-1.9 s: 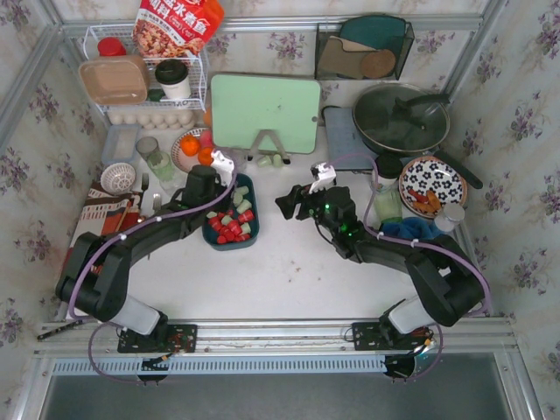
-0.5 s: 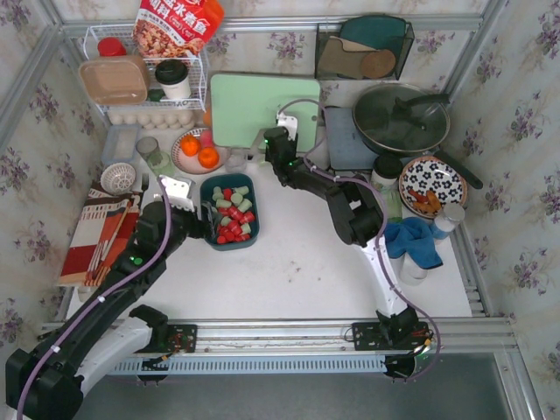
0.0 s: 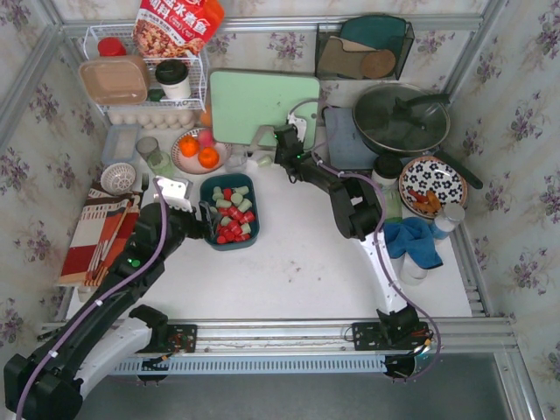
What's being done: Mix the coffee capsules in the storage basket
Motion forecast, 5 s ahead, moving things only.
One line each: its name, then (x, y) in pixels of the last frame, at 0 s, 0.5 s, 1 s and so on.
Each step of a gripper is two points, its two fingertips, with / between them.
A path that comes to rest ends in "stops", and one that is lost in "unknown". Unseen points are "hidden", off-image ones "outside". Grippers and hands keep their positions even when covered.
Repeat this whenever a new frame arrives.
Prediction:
robot's left gripper: (197, 208)/(220, 214) (196, 211)/(220, 216) (188, 212)/(214, 217) (178, 212)/(205, 215) (180, 212)/(207, 215) (183, 212)/(209, 215) (183, 212)/(209, 215) (183, 213)/(209, 215) (190, 213)/(216, 218) stops
robot's right gripper: (280, 156)/(290, 157) (284, 157)/(292, 158) (240, 189)/(248, 186) (224, 209)/(244, 198) (246, 162)/(265, 160) (260, 151)/(277, 151) (257, 159)/(273, 159) (274, 168)/(288, 169) (277, 185)/(292, 184) (274, 181)/(293, 177) (280, 189)/(295, 187)

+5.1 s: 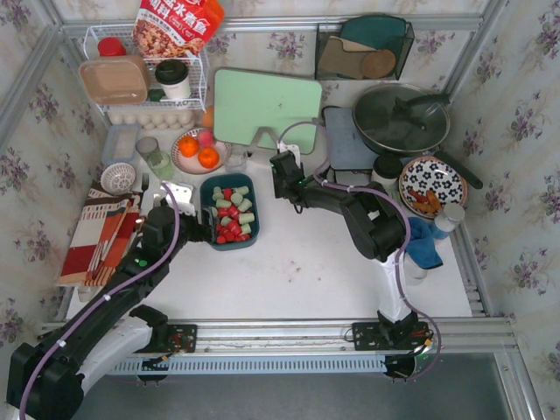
robot's left gripper: (192, 213)/(217, 218) (192, 213)/(217, 218) (188, 212)/(214, 216) (181, 213)/(209, 215) (179, 212)/(207, 212) (180, 214)/(207, 214) stops
robot's right gripper: (281, 189)/(294, 187) (281, 181)/(294, 179) (279, 179)/(293, 175) (257, 189)/(269, 180) (224, 209)/(234, 199) (223, 199)/(237, 191) (230, 200)/(246, 193) (264, 184)/(292, 177) (324, 193)/(355, 191) (340, 185)/(372, 182) (340, 201)/(367, 193)

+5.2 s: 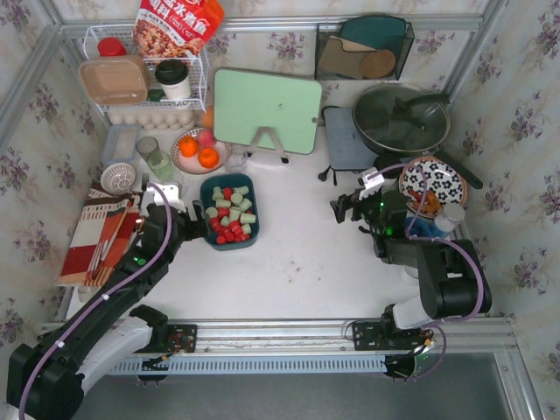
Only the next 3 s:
robot's left gripper: (179, 217)/(207, 215) (177, 216)/(206, 214) (159, 222)/(191, 222) (148, 216)/(178, 215) (160, 207)/(187, 207) stops
robot's right gripper: (331, 202)/(355, 190) (349, 199)/(377, 195) (359, 198)/(388, 197) stops

